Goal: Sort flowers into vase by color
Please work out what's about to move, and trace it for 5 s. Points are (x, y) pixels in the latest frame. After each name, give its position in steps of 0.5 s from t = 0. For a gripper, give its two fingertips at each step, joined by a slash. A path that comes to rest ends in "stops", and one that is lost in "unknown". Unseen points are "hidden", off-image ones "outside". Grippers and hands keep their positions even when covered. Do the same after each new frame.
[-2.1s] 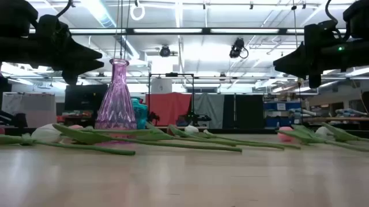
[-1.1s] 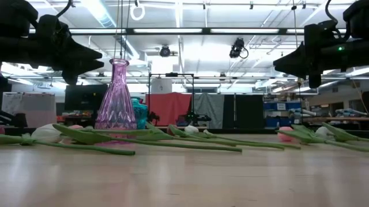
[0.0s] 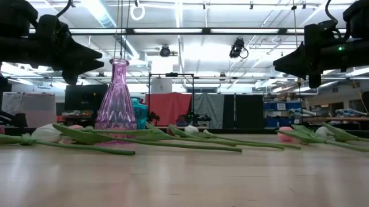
robot's left gripper: (103, 64)/(101, 55) (103, 46)/(100, 36) (103, 46)/(100, 35) (110, 34)/(104, 22) (166, 39)/(166, 29) (213, 72)/(221, 66) (223, 71)/(234, 64) (197, 27)/(217, 5) (77, 60)/(101, 51) (48, 105)/(66, 98) (121, 111)/(131, 102)
robot's right gripper: (273, 65)/(275, 69) (273, 61)/(274, 66) (273, 56)/(274, 62) (273, 55)/(274, 61) (272, 49)/(272, 56) (273, 51)/(271, 56) (274, 54)/(272, 58) (275, 52)/(272, 56) (274, 52)/(272, 56) (268, 52)/(267, 56) (258, 58)/(258, 61)

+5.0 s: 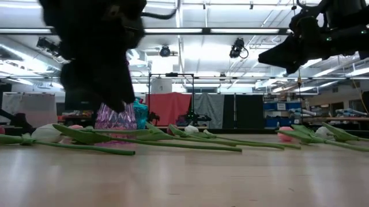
purple glass vase: (116, 102) (133, 103) stops
pink tulip: (69, 136) (69, 136) (61, 135) (40, 122) (27, 91) (40, 67) (66, 56) (91, 41) (71, 43) (61, 35) (65, 36)
white tulip: (124, 139) (124, 139) (108, 138) (85, 137) stops
green-stemmed tulip: (49, 144) (49, 144) (43, 144) (37, 144) (40, 144) stops
robot's left gripper: (124, 111)/(133, 103) (115, 128)/(101, 133) (102, 151)/(87, 157) (72, 135)/(70, 136) (67, 108)/(66, 108) (83, 59)/(82, 59) (111, 59)/(111, 59) (111, 25)/(110, 25) (91, 24)/(90, 24) (73, 1)/(71, 2) (76, 8)/(75, 8)
robot's right gripper: (257, 57)/(257, 61) (254, 64)/(254, 68) (251, 61)/(251, 66) (251, 60)/(251, 66) (250, 52)/(250, 59) (251, 47)/(251, 54) (250, 49)/(252, 56) (213, 40)/(217, 46) (183, 58)/(187, 65) (185, 53)/(190, 59) (185, 53)/(189, 59)

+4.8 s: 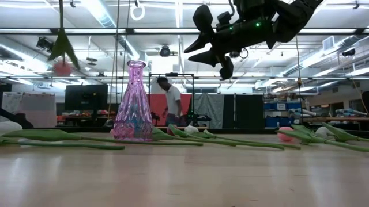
pink tulip: (62, 35) (69, 37) (74, 36) (80, 33) (80, 31) (88, 22) (97, 15) (103, 10) (108, 10) (115, 11) (122, 12)
robot's left gripper: outside (85, 27)/(84, 28) (92, 34)/(91, 34) (94, 32)/(93, 33) (94, 35)/(93, 36) (104, 33)/(103, 33) (110, 31)/(110, 32) (111, 31)/(110, 32) (111, 24)/(110, 25) (122, 28)/(122, 28) (133, 15)/(132, 16)
robot's right gripper: (185, 52)/(189, 59) (184, 55)/(188, 61) (181, 56)/(185, 63) (183, 62)/(186, 68) (180, 56)/(184, 62) (185, 36)/(188, 43) (196, 25)/(200, 32) (196, 27)/(200, 34) (196, 27)/(199, 34) stops

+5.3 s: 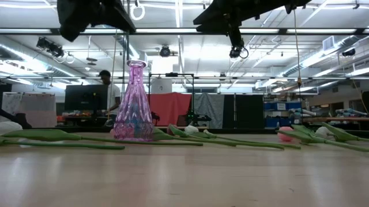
pink tulip: (126, 13) (133, 14) (135, 18) (136, 14) (132, 41) (133, 57) (134, 60) (135, 64) (135, 70) (136, 73) (136, 74)
robot's left gripper: (135, 31)/(134, 32) (140, 33)/(140, 34) (141, 38)/(140, 38) (144, 31)/(143, 32) (138, 55)/(137, 56) (138, 72)/(138, 72) (138, 74)/(137, 75) (139, 78)/(137, 79) (138, 81)/(137, 82) (143, 78)/(134, 81) (145, 72)/(135, 76)

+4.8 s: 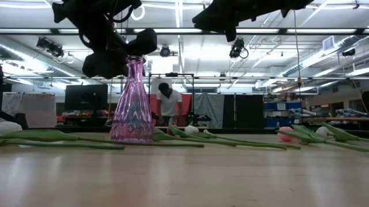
pink tulip: (136, 74) (136, 74) (137, 74) (137, 74) (137, 74) (137, 74) (137, 72) (149, 56) stops
robot's left gripper: (144, 74)/(135, 78) (145, 67)/(135, 72) (136, 45)/(128, 54) (131, 38)/(128, 40) (130, 62)/(131, 61) (135, 72)/(137, 69) (144, 70)/(144, 65) (146, 65)/(144, 60) (130, 55)/(129, 51) (117, 47)/(117, 44) (114, 45)/(113, 39)
robot's right gripper: (193, 22)/(195, 27) (194, 26)/(196, 31) (194, 27)/(196, 32) (194, 25)/(196, 30) (193, 22)/(195, 28) (193, 20)/(194, 26) (193, 19)/(194, 26) (193, 20)/(194, 26) (195, 29)/(196, 35) (208, 20)/(209, 25) (214, 46)/(215, 51)

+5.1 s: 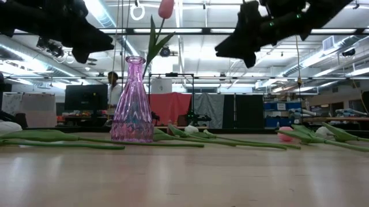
white tulip: (85, 139) (85, 139) (85, 139) (85, 139) (85, 139) (85, 139) (85, 139) (85, 139) (82, 131) (80, 87) (76, 44)
green-stemmed tulip: (40, 144) (40, 144) (40, 144) (40, 144) (40, 144) (40, 144) (40, 144) (34, 146) (26, 148) (16, 150) (16, 150)
robot's left gripper: (113, 47)/(112, 41) (113, 54)/(112, 48) (116, 52)/(116, 46) (102, 55)/(102, 48) (97, 73)/(98, 67) (65, 104)/(60, 96) (66, 129)/(59, 126) (64, 142)/(57, 143) (45, 139)/(42, 139) (68, 84)/(66, 84) (72, 38)/(71, 37)
robot's right gripper: (215, 51)/(216, 56) (219, 55)/(220, 59) (218, 53)/(219, 57) (222, 66)/(223, 70) (221, 63)/(222, 67) (220, 61)/(222, 65) (219, 57)/(221, 61) (219, 56)/(220, 60) (219, 55)/(220, 59) (218, 50)/(219, 55) (218, 51)/(219, 55)

